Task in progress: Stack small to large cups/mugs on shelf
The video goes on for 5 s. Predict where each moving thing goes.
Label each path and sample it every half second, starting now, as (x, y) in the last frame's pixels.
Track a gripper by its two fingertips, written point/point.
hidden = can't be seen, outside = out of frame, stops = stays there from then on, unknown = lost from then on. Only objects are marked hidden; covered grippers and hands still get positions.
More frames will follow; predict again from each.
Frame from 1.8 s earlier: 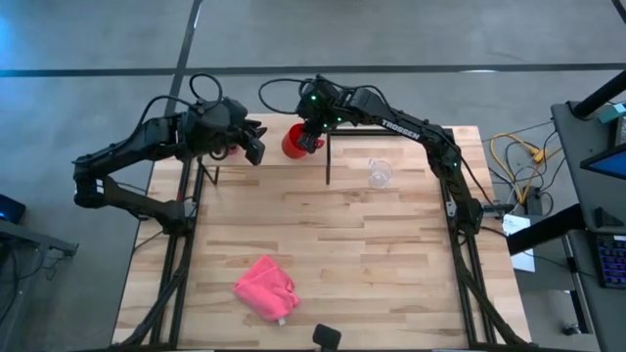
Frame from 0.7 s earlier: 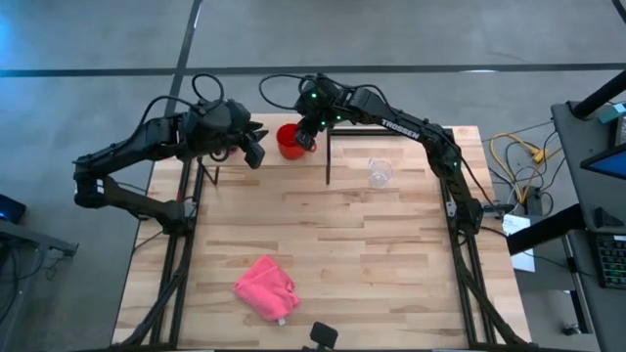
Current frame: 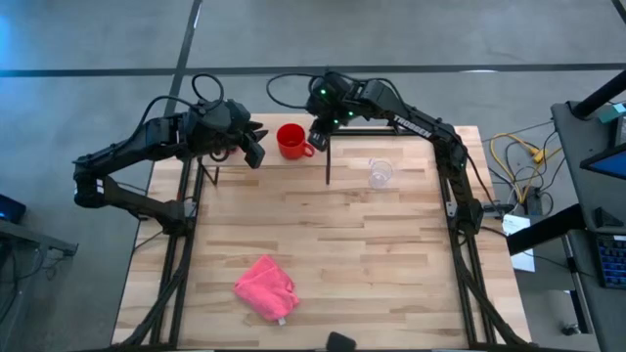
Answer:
red mug: (292, 142) (292, 142) (292, 142) (283, 139) (280, 139) (276, 138) stops
robot's right gripper: (310, 131)/(312, 128) (314, 133)/(314, 133) (308, 140)/(308, 140) (297, 140)/(297, 140) (295, 140)/(295, 140) (288, 137)/(288, 137) (285, 135)/(285, 135) (341, 162)/(341, 162) (347, 152)/(350, 148) (358, 148)/(360, 143) (375, 169)/(378, 166)

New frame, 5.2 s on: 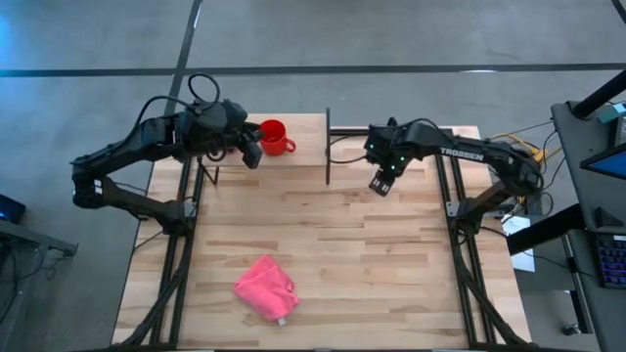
clear glass mug: (379, 173) (379, 173) (375, 168) (354, 142) (335, 129) (318, 136) (313, 138) stops
robot's right gripper: (380, 180)/(382, 177) (378, 181)/(381, 177) (374, 179)/(375, 177) (366, 158)/(366, 158) (327, 134)/(327, 134) (319, 146)/(319, 146) (315, 146)/(315, 146) (315, 146)/(315, 146) (312, 145)/(312, 144) (307, 142)/(308, 138) (326, 127)/(326, 127)

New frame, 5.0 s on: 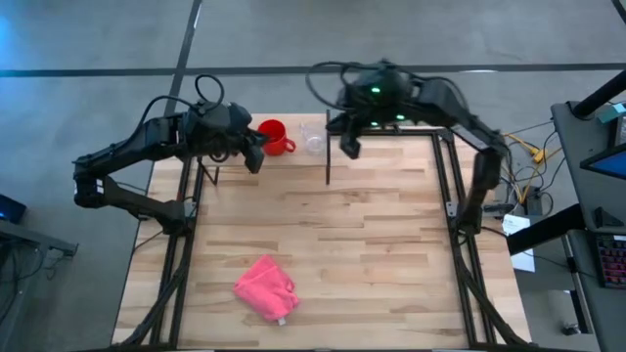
robot's left gripper: (268, 134)/(269, 135) (269, 176)/(269, 176) (223, 167)/(223, 167) (206, 163)/(206, 163) (212, 162)/(212, 162) (193, 160)/(193, 160) (204, 181)/(204, 181) (224, 191)/(224, 191) (239, 196)/(239, 197) stops
robot's right gripper: (326, 127)/(326, 127) (364, 159)/(364, 159) (384, 171)/(384, 171) (365, 171)/(365, 171) (363, 139)/(363, 139) (395, 145)/(395, 145) (387, 158)/(387, 158) (388, 170)/(388, 170) (391, 176)/(391, 176) (387, 188)/(387, 188) (388, 187)/(388, 187)

